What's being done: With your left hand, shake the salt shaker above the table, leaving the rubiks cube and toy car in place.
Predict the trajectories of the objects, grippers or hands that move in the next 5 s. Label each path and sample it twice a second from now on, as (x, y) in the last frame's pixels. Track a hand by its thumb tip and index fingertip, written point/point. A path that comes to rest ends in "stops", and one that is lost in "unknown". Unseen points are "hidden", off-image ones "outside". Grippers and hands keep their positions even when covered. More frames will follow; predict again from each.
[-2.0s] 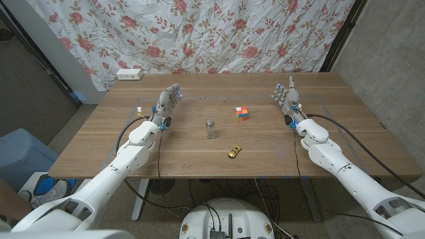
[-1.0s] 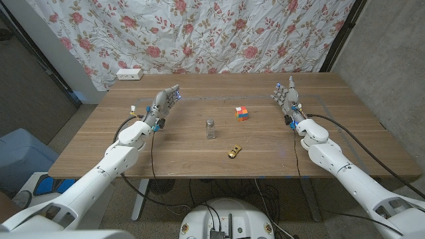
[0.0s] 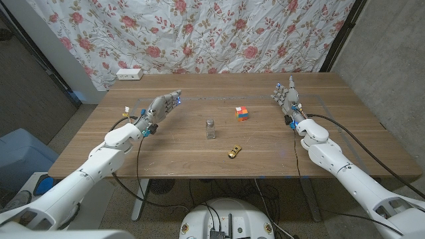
left robot hand: (174, 98)/(181, 91) (177, 102)/(184, 94) (178, 105)/(185, 98) (182, 110)/(188, 100) (187, 117)/(194, 106) (193, 121)/(199, 109) (199, 125)/(204, 112) (203, 127)/(207, 115) (206, 129)/(209, 117) (208, 130)/(211, 119) (210, 131)/(212, 120)

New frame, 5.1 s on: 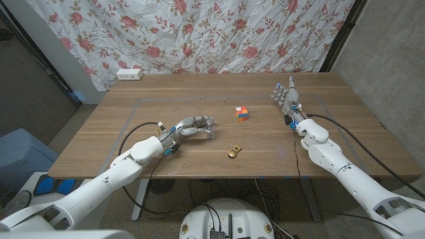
glass salt shaker with metal cap: (211, 129) (211, 129) (211, 129) (211, 129) (212, 128) (211, 125) (209, 117) (207, 109) (207, 104) (209, 103) (211, 102)
left robot hand: (210, 131)/(212, 120) (210, 131)/(212, 121) (210, 131)/(212, 122) (210, 132)/(213, 123) (210, 131)/(213, 122) (209, 128)/(213, 119) (208, 121)/(211, 112) (206, 114)/(209, 104) (205, 109)/(209, 99) (207, 107)/(211, 97) (208, 107)/(212, 96)

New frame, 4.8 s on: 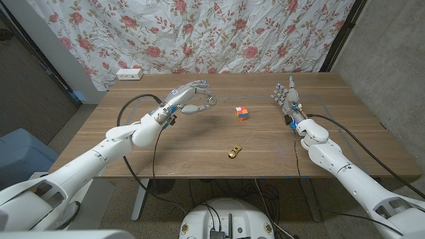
glass salt shaker with metal cap: (211, 102) (211, 102) (209, 101) (209, 101) (209, 103) (210, 104) (211, 107) (210, 111) (208, 114) (205, 112) (201, 107)
left robot hand: (208, 107)/(212, 97) (207, 106)/(212, 96) (207, 105)/(212, 95) (206, 104)/(214, 94) (207, 106)/(216, 97) (208, 107)/(217, 99) (208, 109)/(218, 102) (207, 112)/(217, 107) (206, 115)/(215, 112) (203, 113)/(212, 110) (199, 108)/(208, 105)

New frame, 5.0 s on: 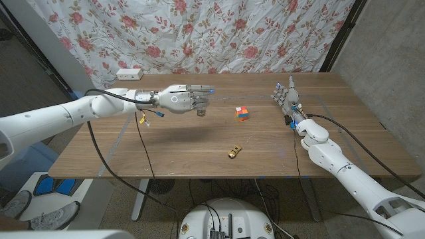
glass salt shaker with metal cap: (201, 107) (199, 94) (197, 86) (199, 89) (201, 94) (203, 101) (204, 108) (206, 115) (208, 120) (208, 120) (205, 113)
left robot hand: (199, 108)/(208, 105) (197, 95)/(207, 90) (195, 88)/(205, 83) (196, 90)/(206, 85) (198, 95)/(208, 91) (200, 102)/(210, 99) (202, 109)/(211, 106) (203, 116)/(213, 113) (205, 121)/(215, 119) (205, 121)/(215, 119) (202, 114)/(212, 111)

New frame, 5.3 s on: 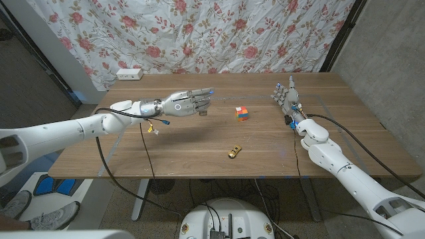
glass salt shaker with metal cap: (203, 106) (200, 97) (200, 92) (201, 94) (204, 100) (207, 109) (207, 114) (206, 118) (204, 110) (203, 101) (203, 97)
left robot hand: (200, 108)/(210, 105) (198, 98)/(208, 95) (197, 94)/(207, 90) (198, 95)/(208, 93) (201, 102)/(212, 99) (204, 110)/(214, 108) (204, 115)/(215, 113) (203, 119)/(214, 117) (202, 112)/(213, 108) (201, 103)/(211, 99) (201, 99)/(211, 93)

